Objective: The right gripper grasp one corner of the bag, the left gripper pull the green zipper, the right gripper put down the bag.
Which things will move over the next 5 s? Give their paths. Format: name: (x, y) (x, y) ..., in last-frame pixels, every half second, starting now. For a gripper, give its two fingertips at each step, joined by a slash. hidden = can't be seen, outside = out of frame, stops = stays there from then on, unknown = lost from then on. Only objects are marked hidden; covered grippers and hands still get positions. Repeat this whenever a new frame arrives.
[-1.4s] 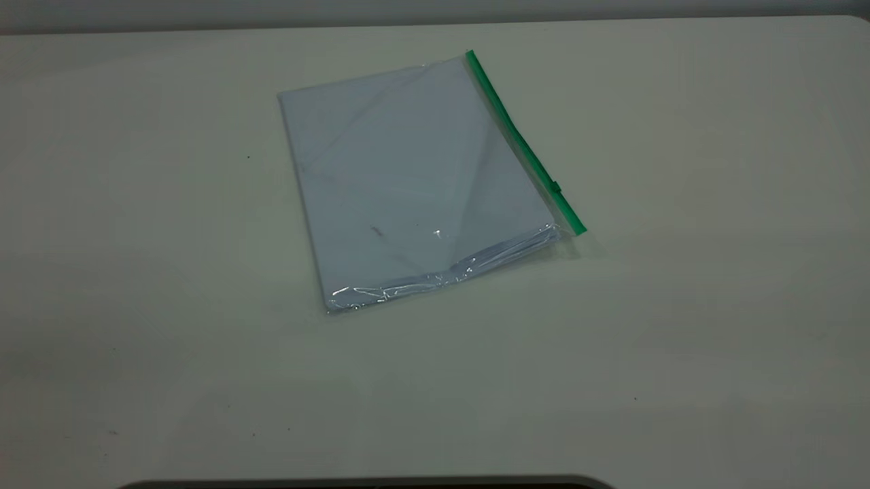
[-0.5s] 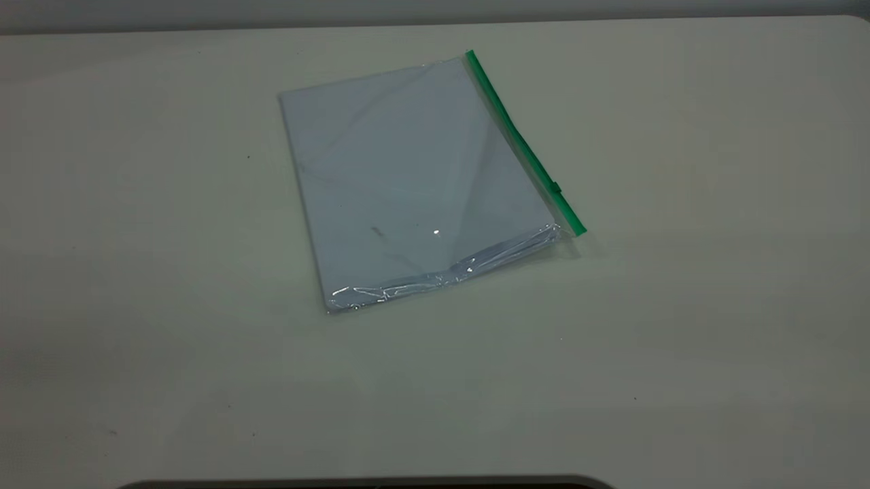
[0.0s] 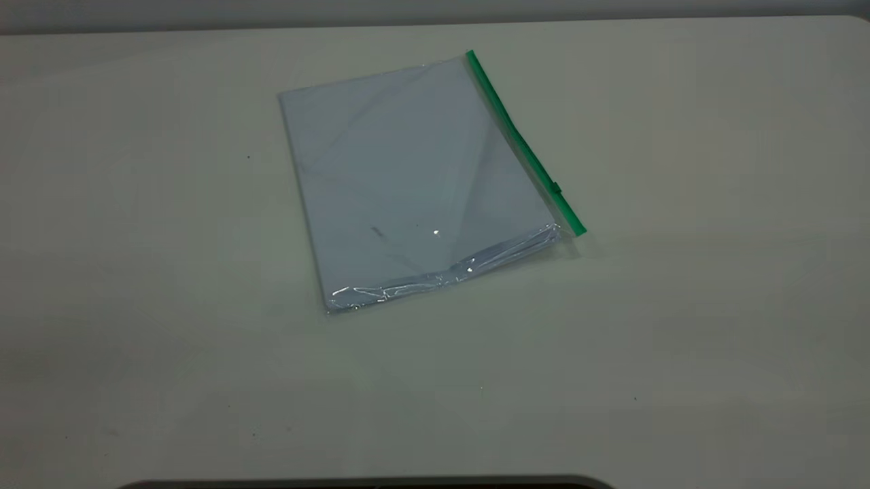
robot's right gripper: outside outside outside outside (692, 87)/(743, 96) (573, 177)/(616, 189) (556, 210)/(596, 222) (567, 238)/(604, 252) (544, 229)/(577, 246) (540, 220)/(571, 236) (532, 214)/(560, 230)

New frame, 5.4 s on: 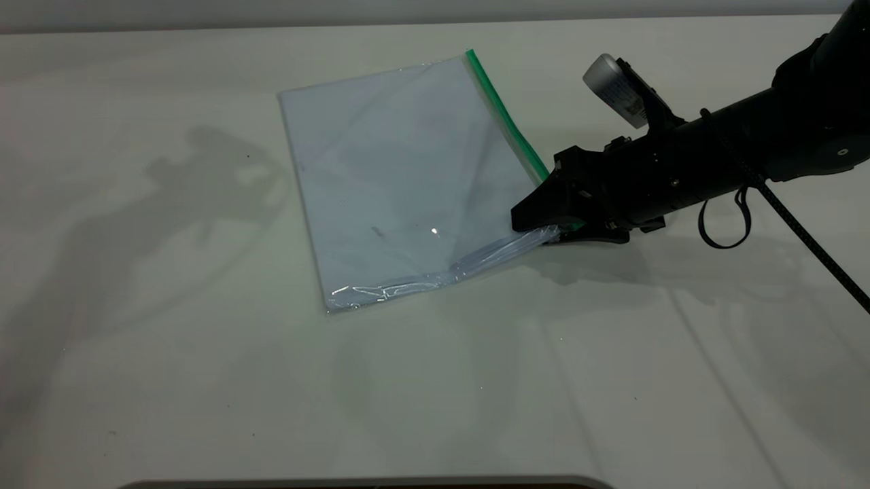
clear plastic bag with green zipper: (412, 181) (404, 172) (402, 149) (401, 128) stops
robot's left gripper: outside outside outside outside (391, 1)/(393, 55) outside/(421, 54) (466, 24)/(456, 79) (483, 33)/(472, 88) (502, 28)/(493, 83) (500, 49)/(498, 64) (486, 46)/(486, 46)
robot's right gripper: (517, 220)/(543, 233) (523, 201)/(525, 202) (529, 102)/(531, 103) (504, 92)/(506, 91) (510, 97)/(512, 96) stops

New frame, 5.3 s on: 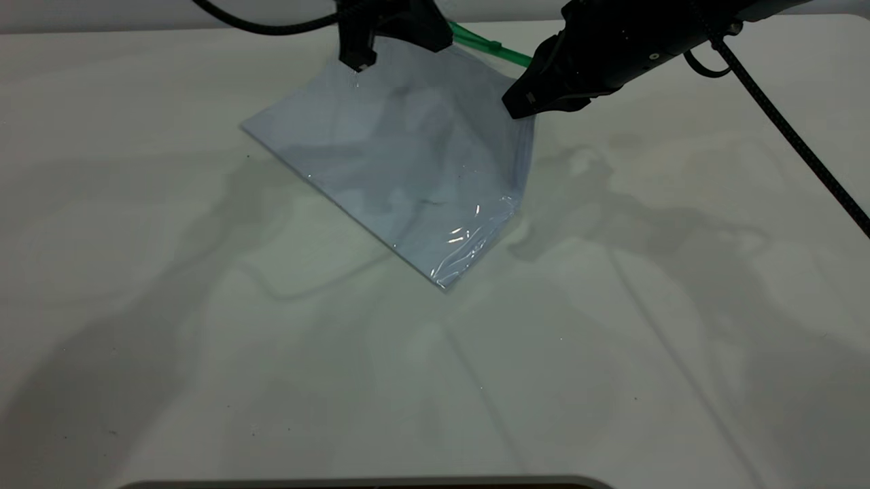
clear plastic bag with green zipper: (404, 132) (401, 135) (399, 139) (399, 140) (401, 141) (404, 142) (406, 143) (420, 141) (440, 143) (446, 140) (447, 140)
robot's left gripper: (450, 39)/(450, 39) (449, 49)/(448, 56) (495, 19)/(486, 66) (512, 29)/(503, 78) (509, 50)/(505, 71) (491, 56)/(490, 62) (463, 42)/(463, 47) (424, 23)/(424, 28) (380, 15)/(380, 20) (338, 10)/(338, 14) (311, 6)/(311, 10)
robot's right gripper: (511, 102)/(513, 101) (509, 101)/(511, 100) (502, 112)/(503, 110) (501, 113)/(502, 111) (504, 114)/(505, 113) (504, 110)/(506, 108) (519, 94)/(521, 93) (551, 77)/(553, 76) (587, 70)/(589, 69) (597, 69)/(599, 69) (598, 70)/(600, 69)

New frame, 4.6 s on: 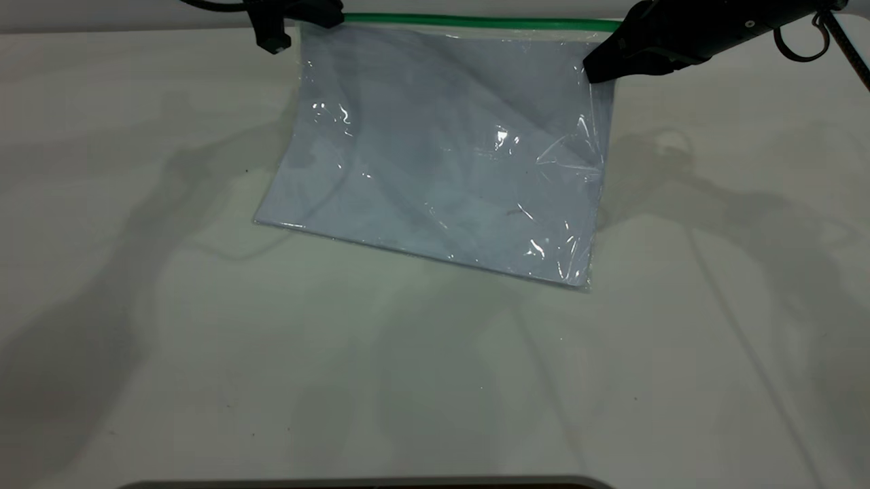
clear plastic bag with green zipper: (446, 140) (448, 141) (455, 164) (461, 181) stops
robot's left gripper: (331, 9)/(331, 13) (303, 5)/(304, 9) outside/(291, 10) outside outside outside outside outside outside outside outside
robot's right gripper: (597, 70)/(599, 69) (599, 70)/(601, 69) (607, 72)/(622, 67) (642, 13)/(688, 4) outside outside outside outside outside outside outside

